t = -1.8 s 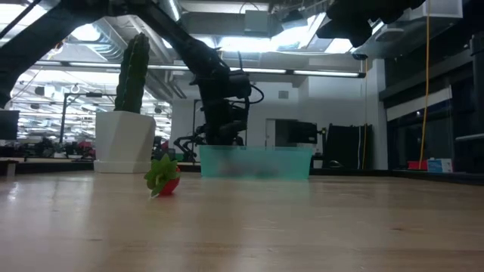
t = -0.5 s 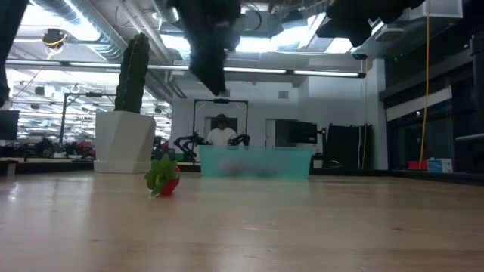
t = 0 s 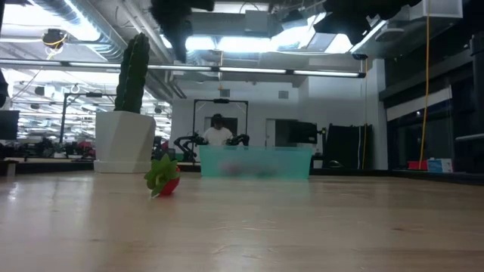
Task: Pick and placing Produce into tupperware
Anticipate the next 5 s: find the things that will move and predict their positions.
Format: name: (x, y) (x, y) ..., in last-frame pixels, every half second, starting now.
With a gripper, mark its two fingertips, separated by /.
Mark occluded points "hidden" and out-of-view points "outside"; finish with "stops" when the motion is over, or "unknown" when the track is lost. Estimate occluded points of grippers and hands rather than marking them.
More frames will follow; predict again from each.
red toy strawberry: (163, 177) (163, 177) (163, 177) (163, 177) (168, 177) (178, 178) (188, 178) (190, 179) (189, 180) (210, 148) (231, 116)
robot's left gripper: (186, 63)/(182, 56) (116, 66)/(99, 53) (120, 86)/(101, 70) (146, 111)/(124, 100) (160, 159)/(128, 161) (183, 169)/(151, 175) (193, 167)/(164, 169) (209, 186)/(180, 192) (206, 189)/(177, 194) (200, 191)/(185, 193) (227, 122)/(222, 115)

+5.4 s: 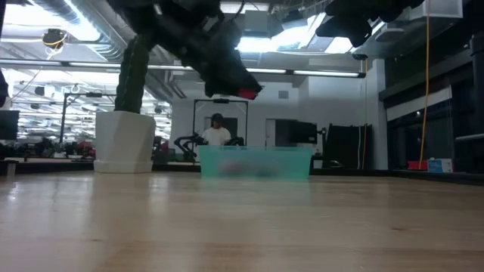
red toy strawberry: (247, 90) (249, 107) (251, 124) (243, 137) (228, 143) hidden hidden hidden hidden hidden hidden
robot's left gripper: (256, 96)/(259, 90) (242, 118)/(247, 114) (253, 130)/(257, 127) (251, 140)/(255, 138) (224, 155)/(228, 154) (223, 158)/(227, 158) (223, 157)/(229, 157) (225, 139)/(231, 138) (210, 120)/(214, 117) (197, 85)/(199, 79) (183, 47)/(186, 39)
robot's right gripper: (326, 14)/(317, 34) (328, 17)/(317, 35) (328, 17)/(318, 36) (328, 18)/(318, 36) (329, 19)/(318, 36) (329, 18)/(318, 36) (329, 19)/(318, 36) (329, 19)/(318, 36) (329, 19)/(318, 36) (329, 18)/(318, 36) outside/(309, 7)

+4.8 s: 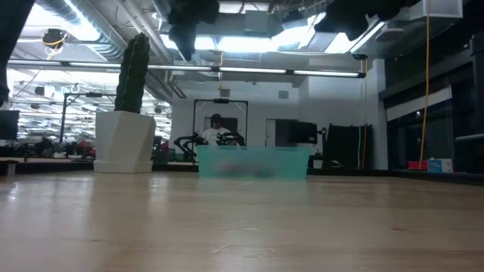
robot's left gripper: (189, 61)/(192, 54) (176, 15)/(178, 4) outside outside (139, 15)/outside (134, 31)/(128, 14) (138, 47)/(133, 31) (137, 42)/(129, 26) (138, 58)/(129, 43) (137, 63)/(128, 48) (136, 75)/(128, 60)
robot's right gripper: (327, 15)/(316, 31) outside outside outside/(319, 17) (313, 36)/(315, 51) (332, 37)/(329, 54) (354, 49)/(347, 66) (374, 57)/(364, 72) (377, 73)/(368, 86) stops

